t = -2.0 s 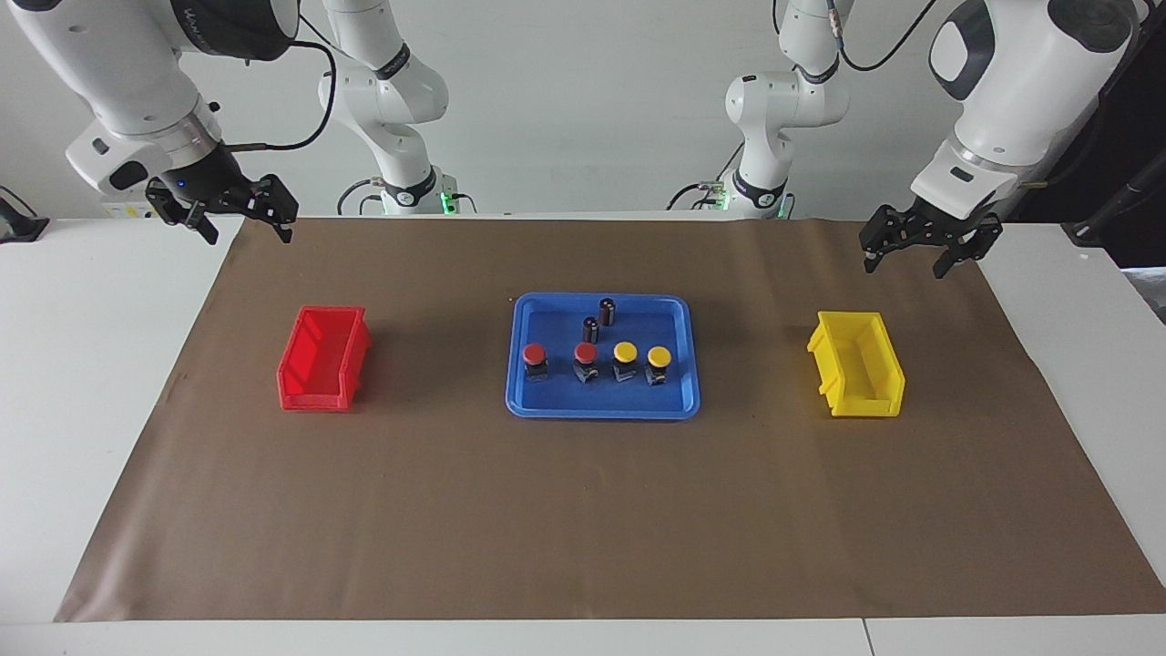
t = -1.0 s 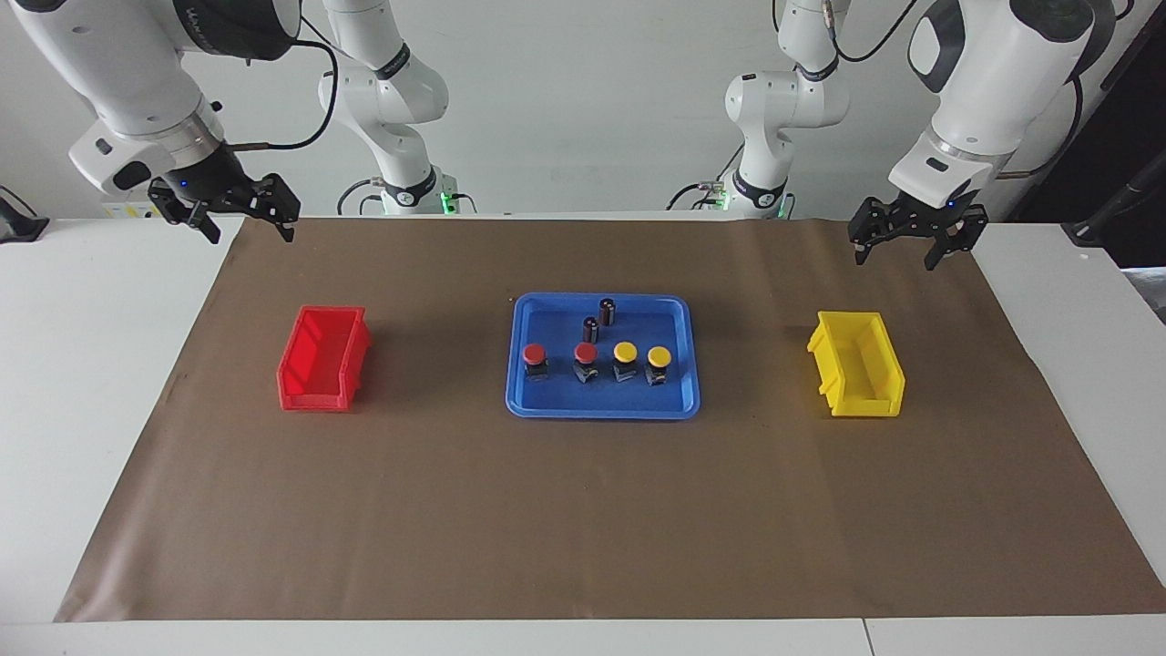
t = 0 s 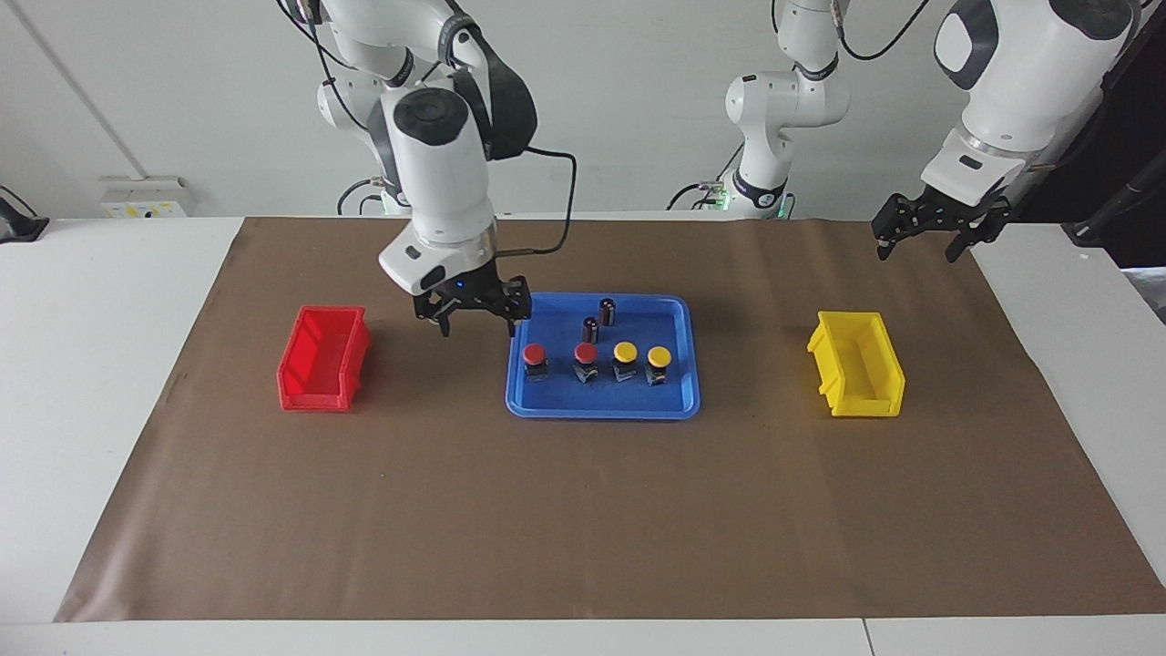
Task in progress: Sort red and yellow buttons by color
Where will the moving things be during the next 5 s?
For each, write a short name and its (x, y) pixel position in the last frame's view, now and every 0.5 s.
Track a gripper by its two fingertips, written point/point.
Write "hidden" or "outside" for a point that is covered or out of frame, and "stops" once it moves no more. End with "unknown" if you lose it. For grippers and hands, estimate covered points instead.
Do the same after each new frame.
red button: (534, 361) (534, 361) (534, 361) (534, 361) (534, 361) (468, 351) (340, 320) (319, 325) (325, 331) stops
robot's left gripper: (887, 255)/(950, 256) (887, 255)/(949, 255) (882, 255)/(943, 256) (879, 255)/(939, 256) (879, 256)/(938, 257) (877, 257)/(936, 257) (836, 278)/(894, 276) (720, 325)/(772, 320) (691, 345)/(739, 340) (651, 361)/(691, 355) (642, 360)/(678, 354)
robot's right gripper: (448, 332)/(509, 333) (500, 364)/(554, 366) (509, 364)/(555, 365) (510, 362)/(549, 363) (522, 360)/(548, 360) (482, 351)/(507, 351) (320, 314)/(346, 312) (292, 323)/(317, 320) (312, 330)/(335, 328) (321, 334)/(343, 331) (304, 329)/(341, 323)

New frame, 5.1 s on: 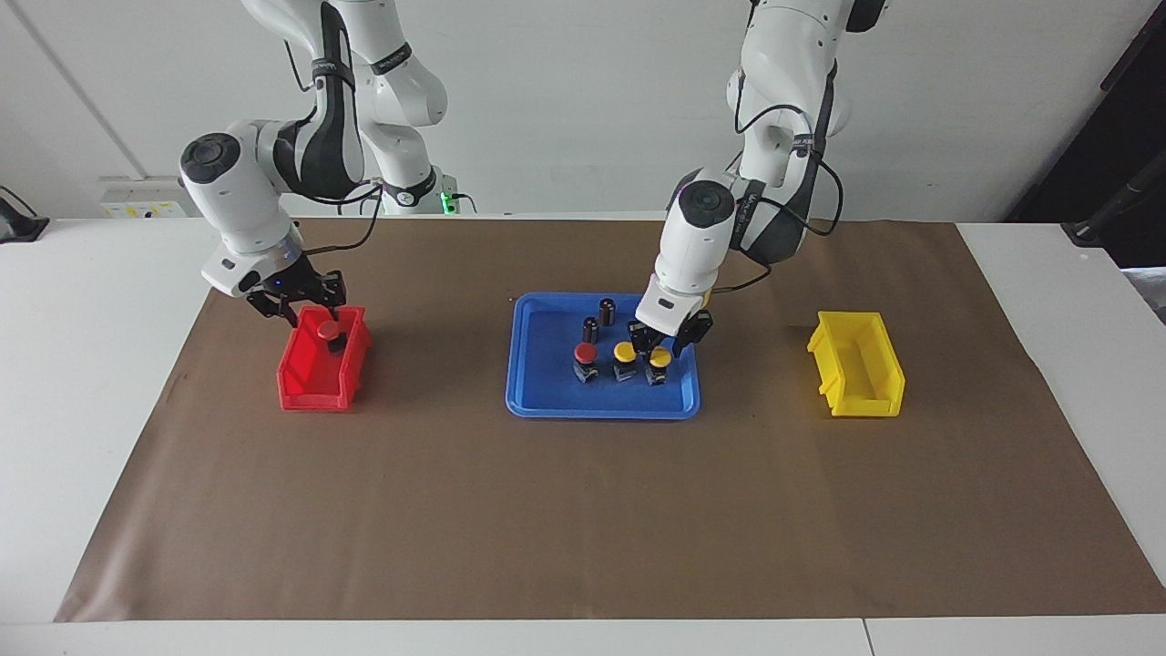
red button: (585, 361) (585, 361) (585, 361) (585, 361) (585, 361) (585, 361) (579, 361) (465, 350) (330, 346) (312, 354) (317, 357)
yellow button: (658, 364) (675, 362) (767, 344) (865, 332) (871, 342) (859, 348) stops
robot's left gripper: (646, 361)/(674, 355) (654, 364)/(674, 361) (754, 330)/(777, 326) (874, 318)/(898, 318) (865, 337)/(888, 338) (848, 343)/(871, 344) (848, 342)/(899, 344) (865, 327)/(921, 328) (696, 343)/(747, 336) (599, 350)/(646, 341) (610, 364)/(643, 358)
robot's right gripper: (297, 324)/(335, 318) (294, 325)/(342, 317) (448, 330)/(495, 327) (572, 349)/(614, 351) (574, 359)/(613, 361) (570, 357)/(605, 359) (574, 356)/(597, 358) (470, 351)/(496, 351) (294, 340)/(321, 337) (293, 349)/(318, 345) (303, 359)/(327, 355)

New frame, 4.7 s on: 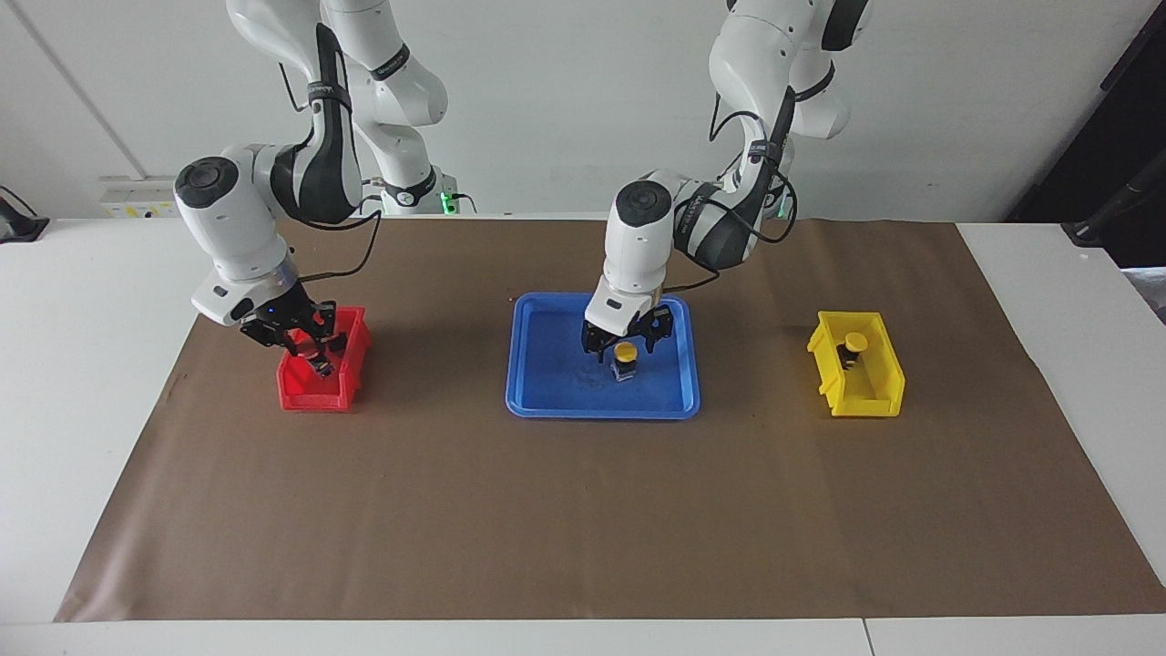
yellow button: (625, 361) (625, 361) (678, 348) (811, 347) (891, 372) (871, 374) stops
robot's left gripper: (600, 359)/(646, 350) (616, 364)/(637, 360) (669, 352)/(692, 347) (828, 347)/(854, 344) (896, 370)/(921, 370) (869, 374)/(893, 375) (855, 378)/(883, 379) (872, 364)/(928, 365) (904, 254)/(969, 255) (902, 243)/(966, 244) (906, 243)/(970, 244)
robot's right gripper: (295, 353)/(320, 349) (306, 360)/(330, 356) (290, 353)/(331, 346) (232, 299)/(296, 290) (193, 238)/(265, 231) (191, 232)/(263, 228) (193, 235)/(265, 231) (199, 235)/(271, 231) stops

